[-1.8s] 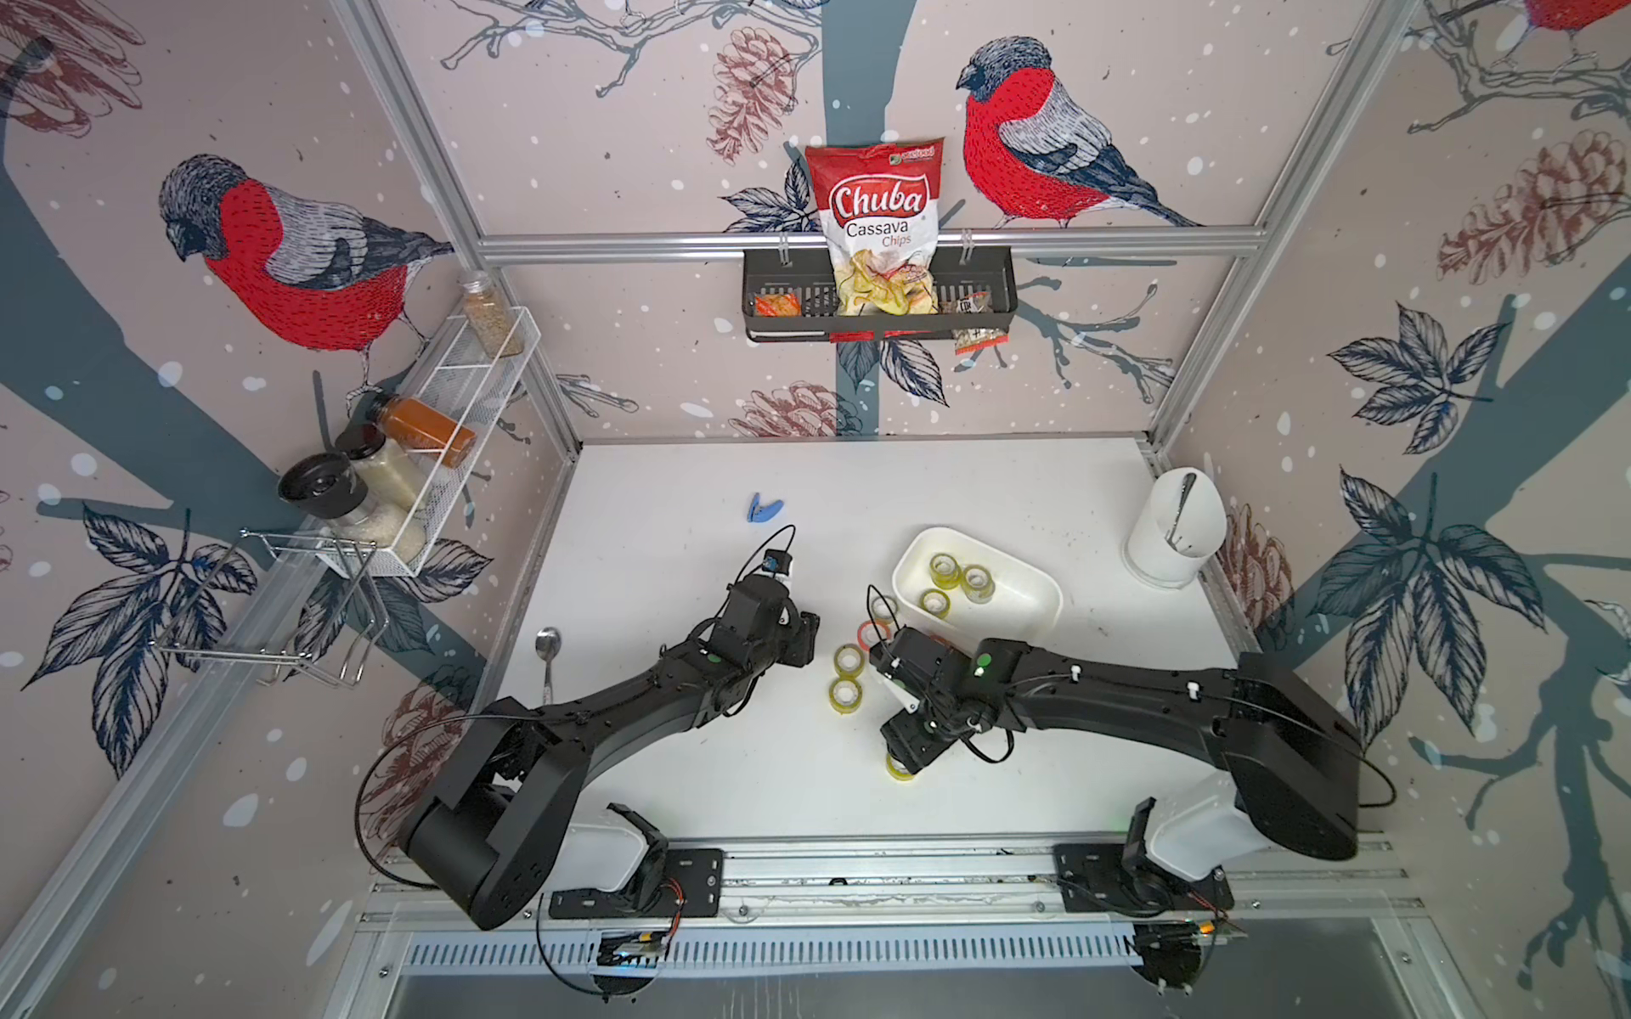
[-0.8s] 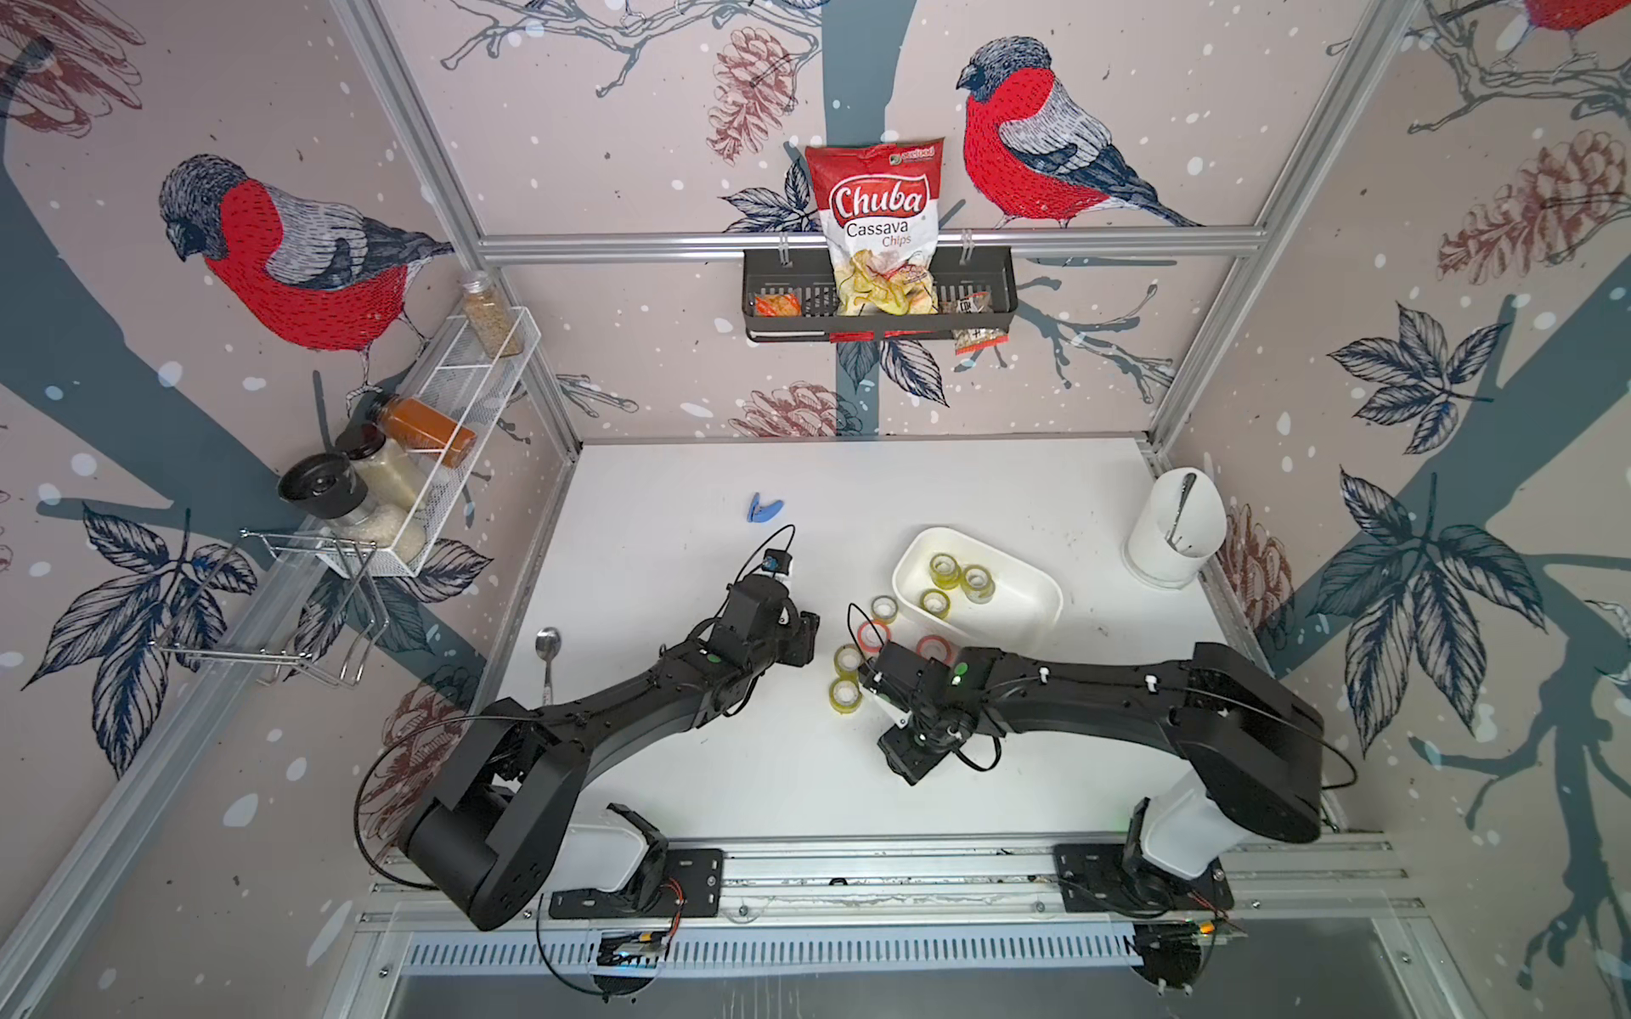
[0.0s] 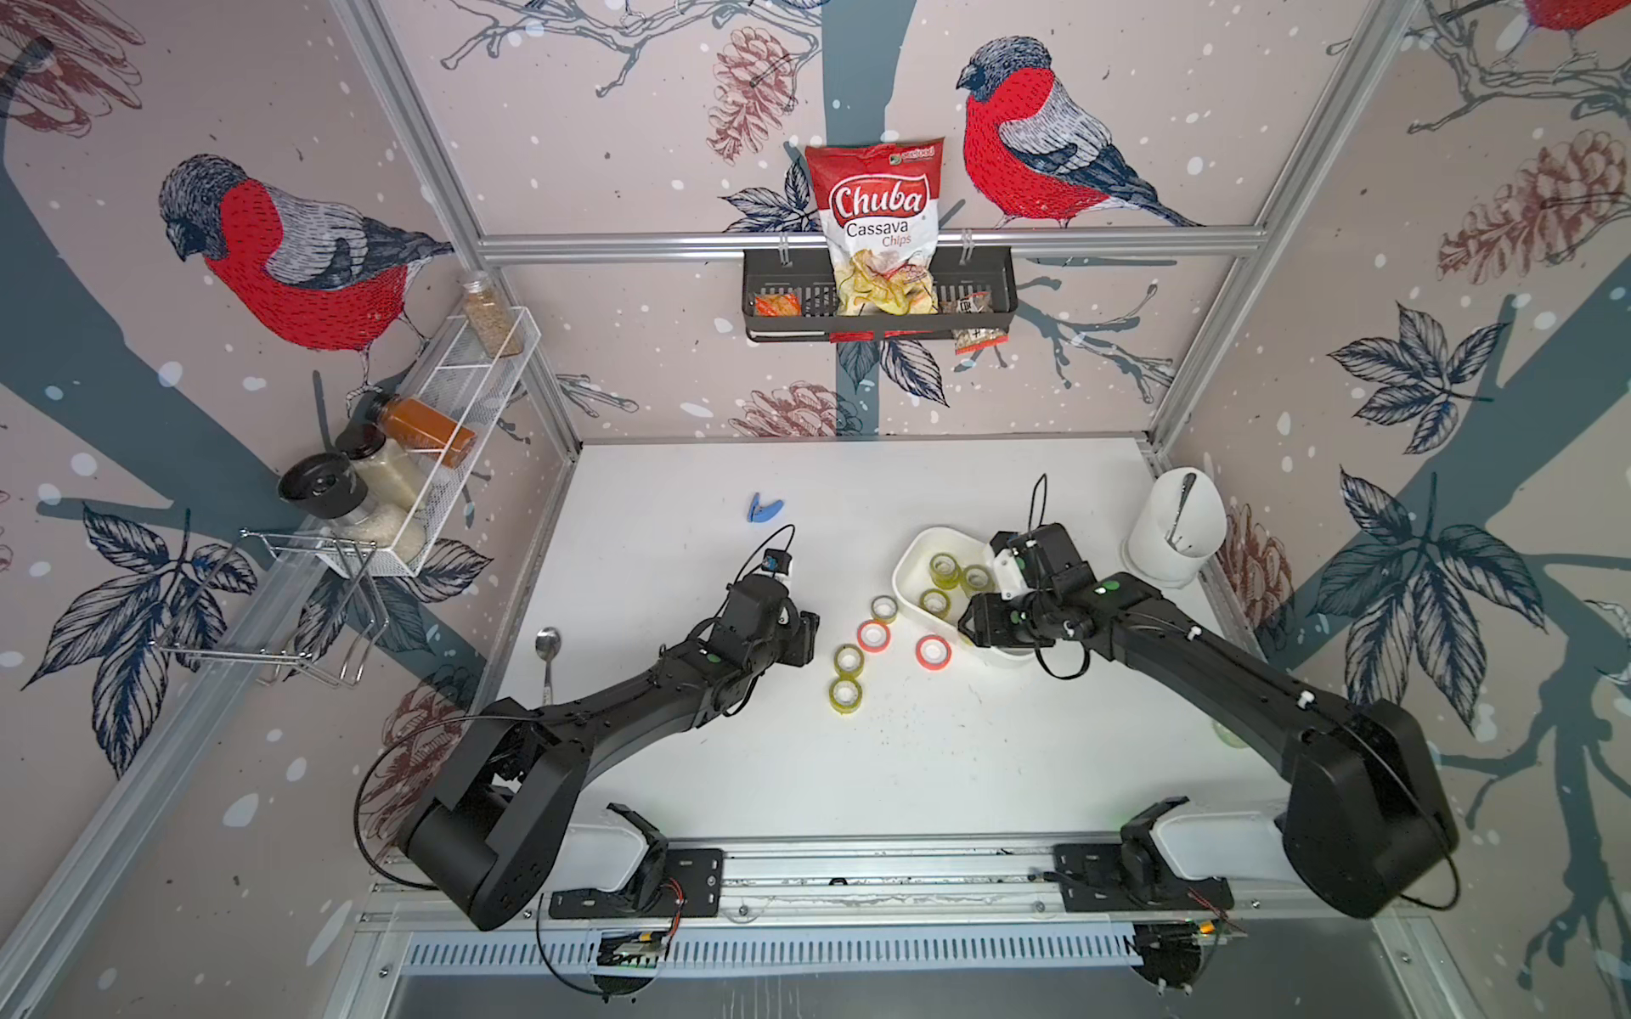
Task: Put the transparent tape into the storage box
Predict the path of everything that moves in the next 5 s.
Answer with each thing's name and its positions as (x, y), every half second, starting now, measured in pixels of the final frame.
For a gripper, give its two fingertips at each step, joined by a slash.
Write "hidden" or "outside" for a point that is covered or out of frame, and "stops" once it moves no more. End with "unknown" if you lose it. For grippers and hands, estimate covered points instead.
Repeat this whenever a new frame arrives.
robot's right gripper: (959, 627)/(989, 628) (974, 605)/(1004, 609) (962, 614)/(992, 615) (960, 616)/(992, 616) (955, 603)/(992, 601) (887, 655)/(923, 635) (841, 691)/(878, 670) (823, 700)/(863, 683) (830, 696)/(863, 683) (849, 687)/(882, 677) (832, 699)/(872, 685)

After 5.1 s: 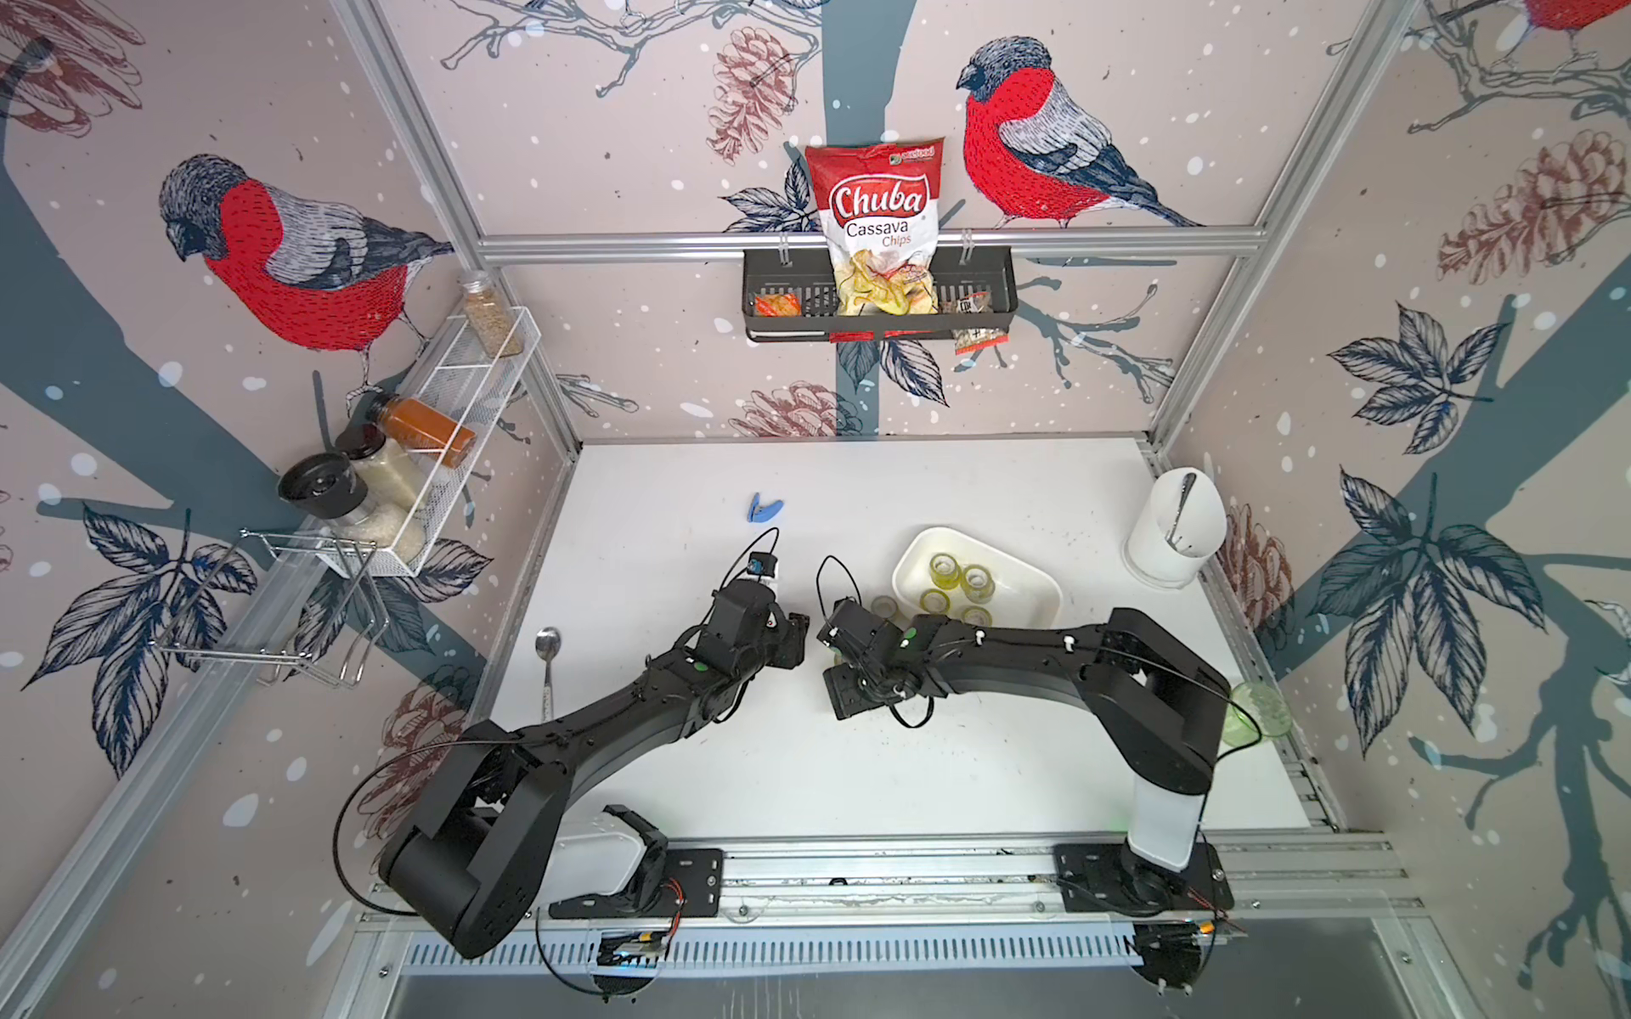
robot's left gripper: (770, 616)/(807, 621) (768, 616)/(804, 620) (766, 615)/(803, 620) (765, 617)/(802, 621) (765, 619)/(801, 624) (763, 619)/(800, 624) (764, 620)/(801, 625) (808, 627)/(845, 642) (834, 642)/(868, 663) stops
robot's right gripper: (833, 699)/(871, 685) (845, 697)/(876, 686) (892, 647)/(923, 644) (939, 590)/(969, 593) (919, 576)/(949, 577) (903, 587)/(935, 586) (900, 579)/(937, 577) (939, 593)/(980, 593) (951, 595)/(992, 597) stops

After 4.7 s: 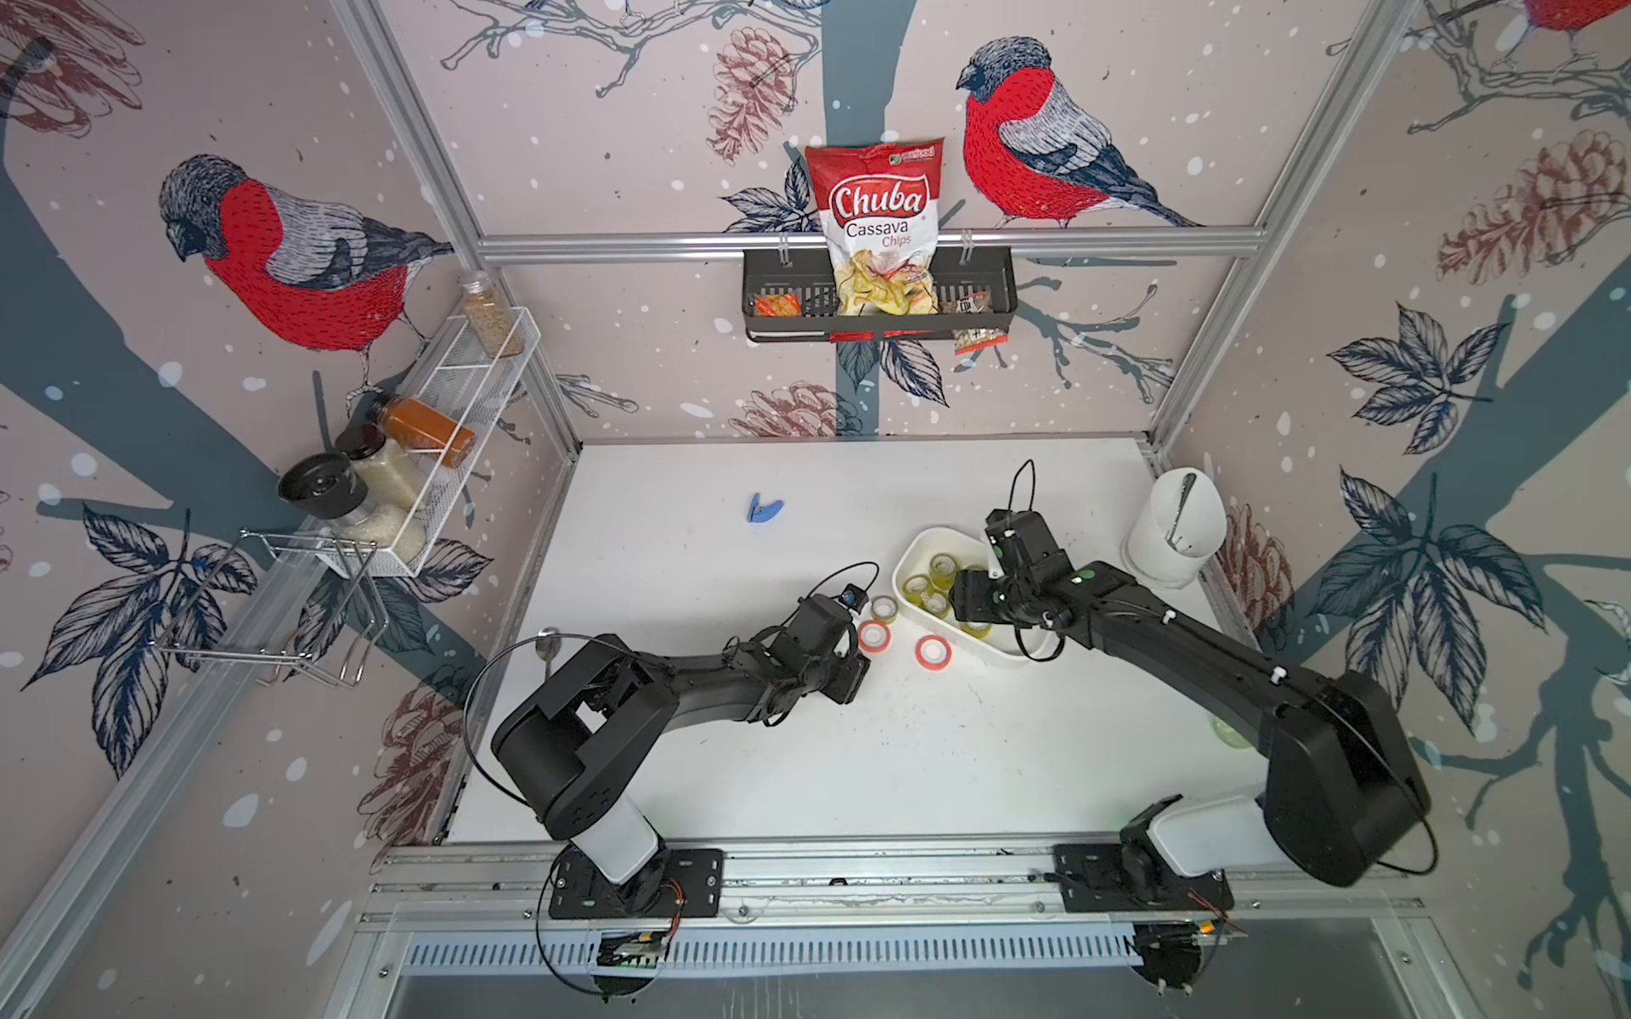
robot's left gripper: (835, 649)/(867, 668) (839, 650)/(862, 665) (847, 612)/(873, 627) (886, 559)/(914, 574) (934, 557)/(959, 572) (957, 584)/(981, 601) (961, 591)/(986, 608) (959, 590)/(987, 610) (955, 565)/(987, 587) (877, 575)/(912, 590) (823, 561)/(856, 573)
robot's right gripper: (951, 596)/(992, 598) (958, 592)/(998, 595) (975, 585)/(1014, 590) (984, 580)/(1022, 587) (1013, 582)/(1052, 594) (1017, 578)/(1054, 592) (1017, 579)/(1054, 592) (1017, 578)/(1054, 592) (1016, 579)/(1053, 592) (993, 575)/(1033, 582) (975, 590)/(1009, 596)

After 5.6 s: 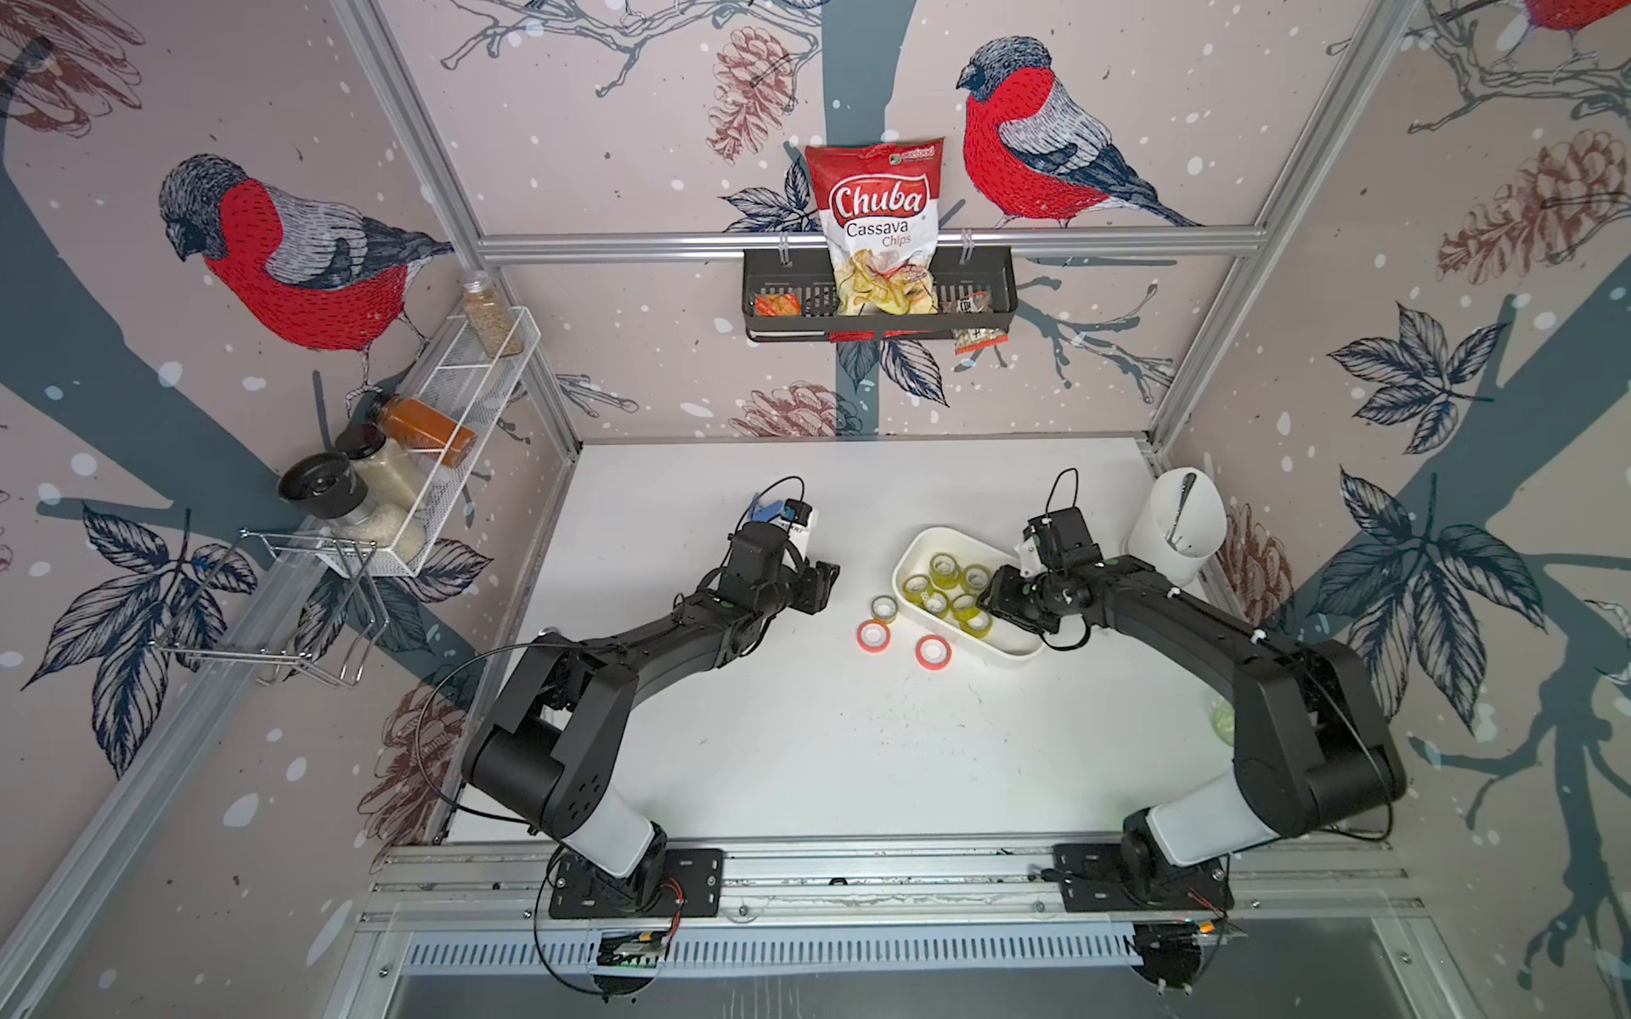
yellowish transparent tape roll: (963, 606) (963, 606) (963, 606) (963, 606) (964, 606) (971, 609) (980, 605) (986, 588) (978, 571) stops
robot's right gripper: (977, 603)/(998, 612) (976, 596)/(997, 608) (966, 608)/(988, 619) (959, 600)/(980, 611) (962, 604)/(981, 614) (973, 609)/(984, 615) (978, 608)/(988, 613) (993, 588)/(1002, 595) (984, 567)/(991, 576) stops

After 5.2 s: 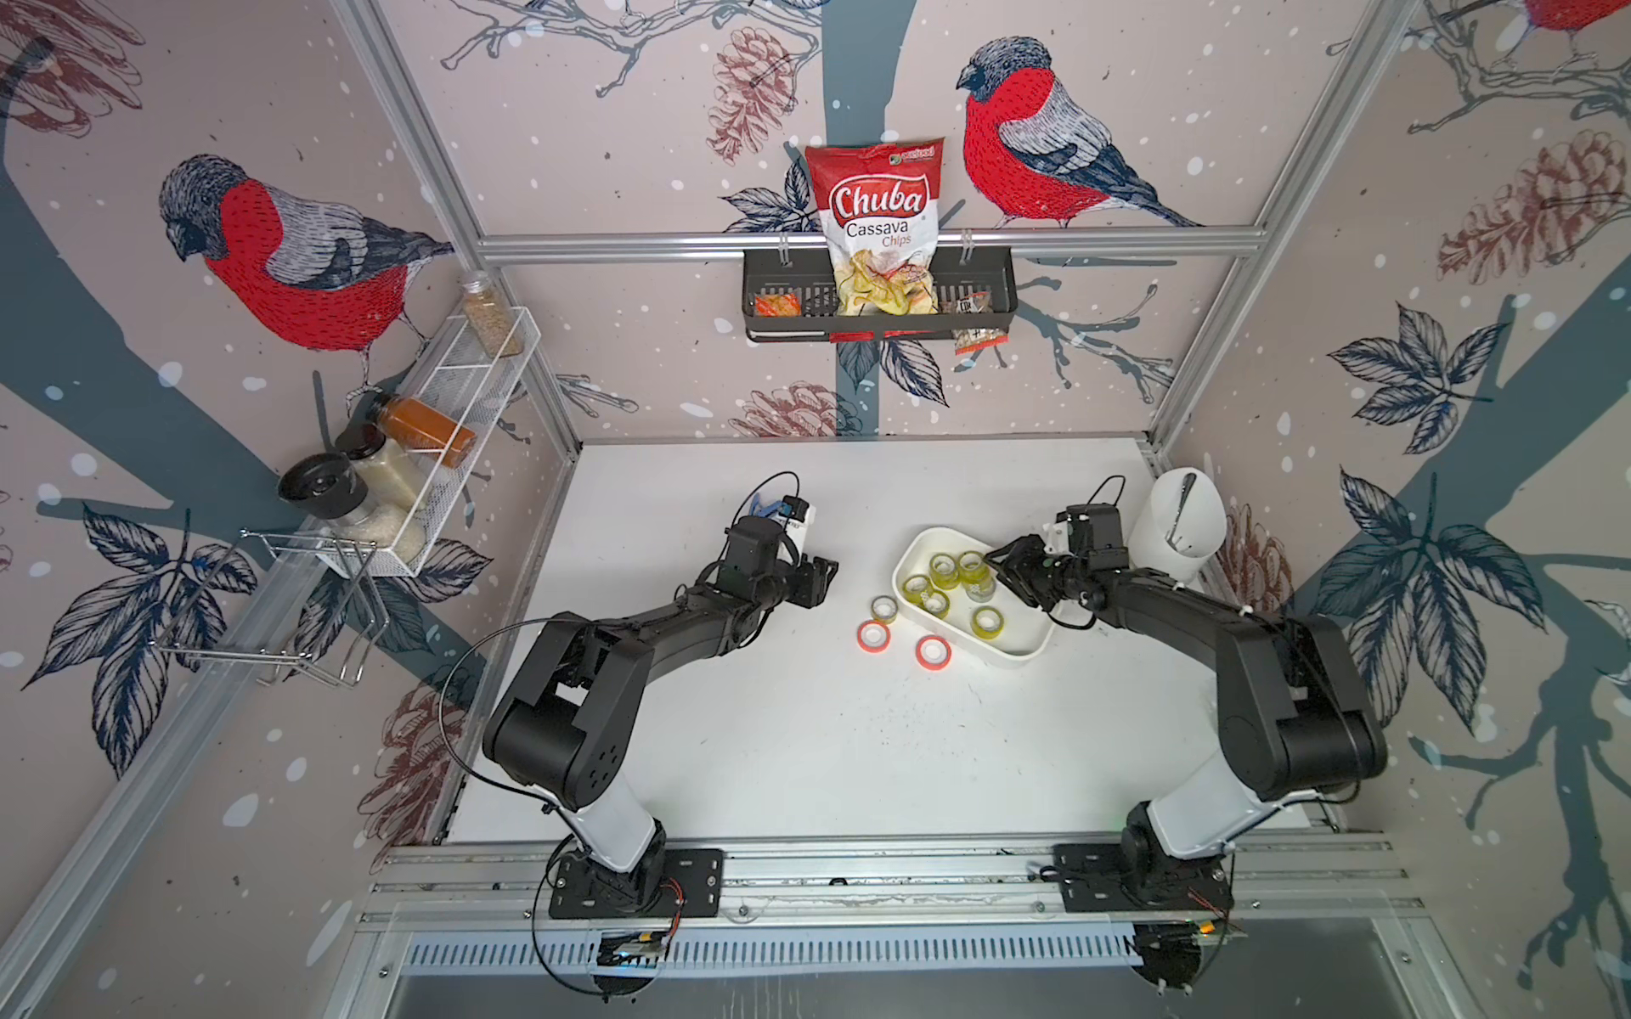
robot's left gripper: (807, 558)/(837, 567) (816, 565)/(847, 577) (832, 593)/(864, 610) (830, 596)/(874, 622) (797, 586)/(842, 603) (770, 584)/(819, 593) (763, 582)/(812, 590) stops
robot's right gripper: (986, 558)/(998, 575) (1001, 557)/(1022, 574) (1009, 567)/(1036, 582) (977, 573)/(1008, 581) (914, 623)/(944, 614) (864, 632)/(893, 627) (847, 647)/(887, 641) (856, 644)/(899, 640) (851, 643)/(886, 638) (858, 636)/(890, 632) (911, 614)/(942, 616)

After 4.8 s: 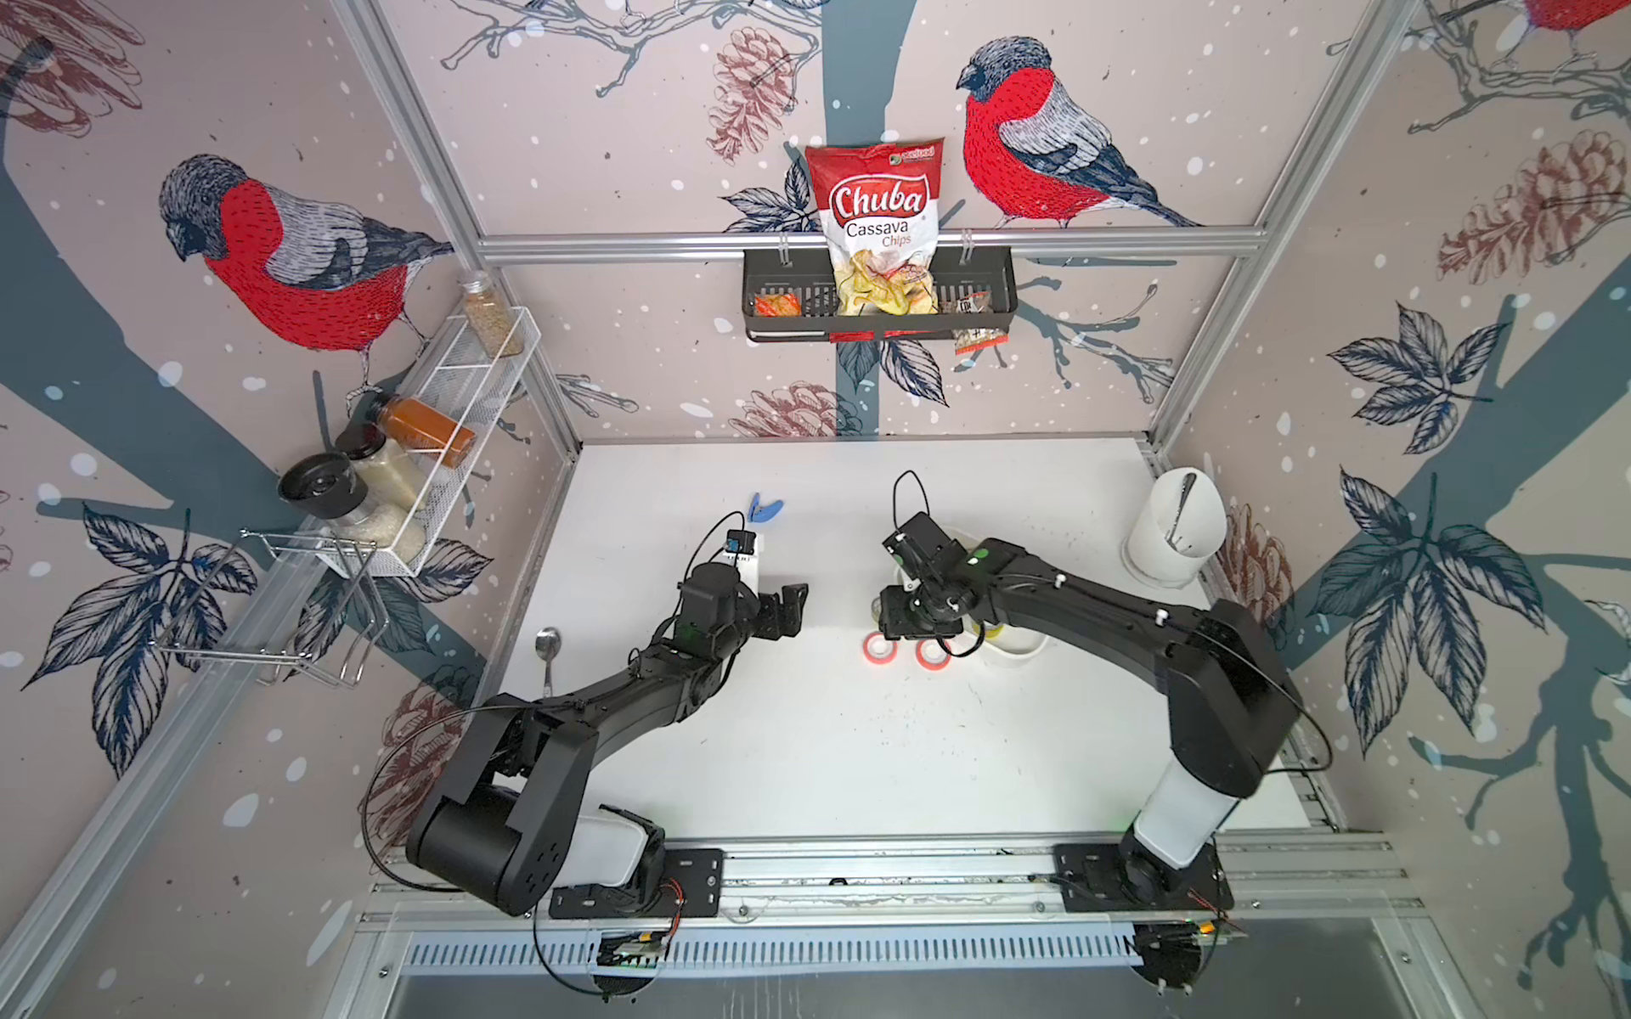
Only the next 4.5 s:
red tape roll: (879, 647) hidden hidden (881, 647) hidden hidden hidden (1012, 592) stops
robot's right gripper: (881, 626)/(912, 625) (876, 637)/(917, 631) (854, 652)/(898, 640) (865, 653)/(902, 643) (868, 648)/(898, 639) (925, 608)/(957, 609) (993, 594)/(1024, 601) (997, 588)/(1029, 593) (998, 591)/(1031, 595) (989, 581)/(1027, 585)

